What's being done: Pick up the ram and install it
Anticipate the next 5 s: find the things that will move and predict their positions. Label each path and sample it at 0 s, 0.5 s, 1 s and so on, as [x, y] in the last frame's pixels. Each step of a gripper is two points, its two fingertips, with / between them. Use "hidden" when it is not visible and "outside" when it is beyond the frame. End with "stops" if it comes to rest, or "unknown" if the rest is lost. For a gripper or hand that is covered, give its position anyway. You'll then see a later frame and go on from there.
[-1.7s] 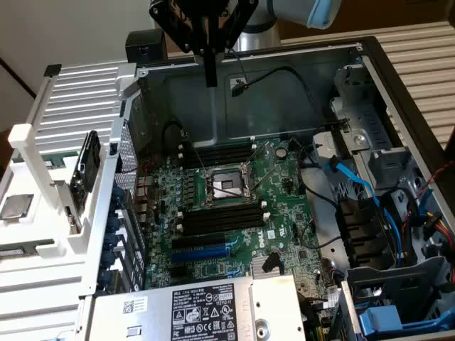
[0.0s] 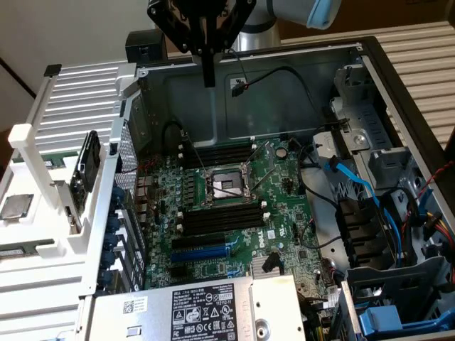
black two-finger gripper: [207, 87]/[213, 86] [201, 86]/[207, 86] [195, 86]/[201, 85] [186, 87]/[191, 86] [172, 89]/[177, 88] [155, 92]/[161, 92] [136, 99]/[142, 98] [119, 105]/[125, 104] [103, 112]/[109, 111] [88, 119]/[93, 118] [72, 124]/[78, 123]

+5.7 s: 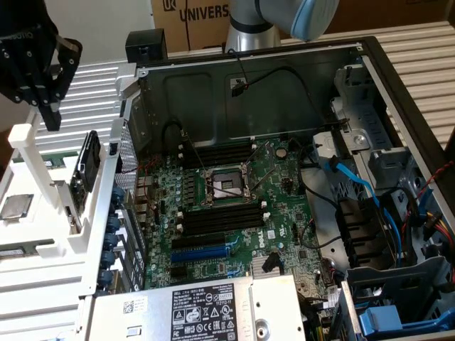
black two-finger gripper: [50, 131]/[56, 130] [36, 136]/[41, 135] [23, 140]/[28, 139] [12, 143]/[18, 142] [5, 145]/[11, 144] outside outside outside outside outside outside

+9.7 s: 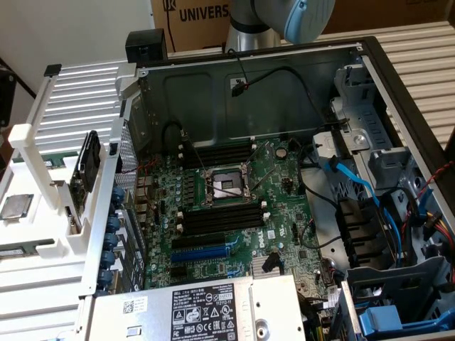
black two-finger gripper: [1, 170]/[4, 167] [2, 170]/[5, 167] [3, 170]/[6, 167] [4, 170]/[7, 166] [6, 169]/[8, 165] [7, 169]/[9, 164] [6, 171]/[9, 165] [5, 175]/[8, 169] [4, 179]/[7, 172] [5, 185]/[9, 178] [6, 191]/[10, 184]

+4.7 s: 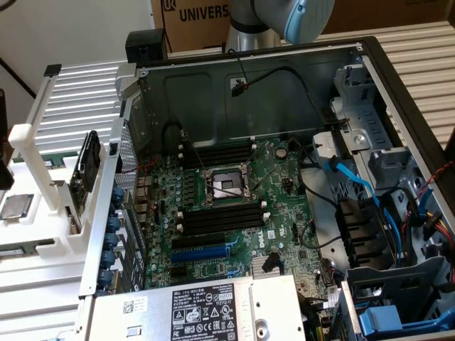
black two-finger gripper: [6, 188]/[9, 181] [6, 193]/[10, 186] [6, 197]/[10, 189] [5, 201]/[10, 190] [4, 204]/[10, 191] [6, 211]/[12, 198] [8, 218]/[14, 206] [9, 225]/[15, 213] [11, 232]/[17, 219] [13, 238]/[19, 225] [15, 241]/[21, 228]

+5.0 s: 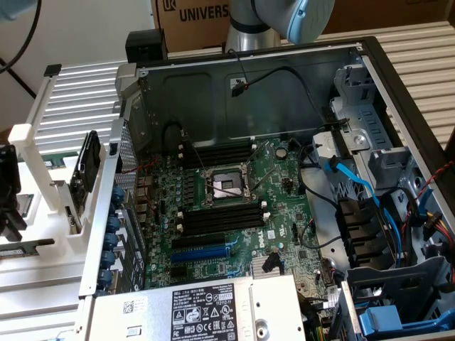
black two-finger gripper: [15, 241]/[21, 228] [15, 242]/[21, 230] [16, 244]/[21, 231] [16, 244]/[21, 232] [16, 245]/[21, 233] [17, 245]/[21, 233] [18, 246]/[21, 234] [19, 247]/[22, 235] [19, 248]/[23, 237] stops

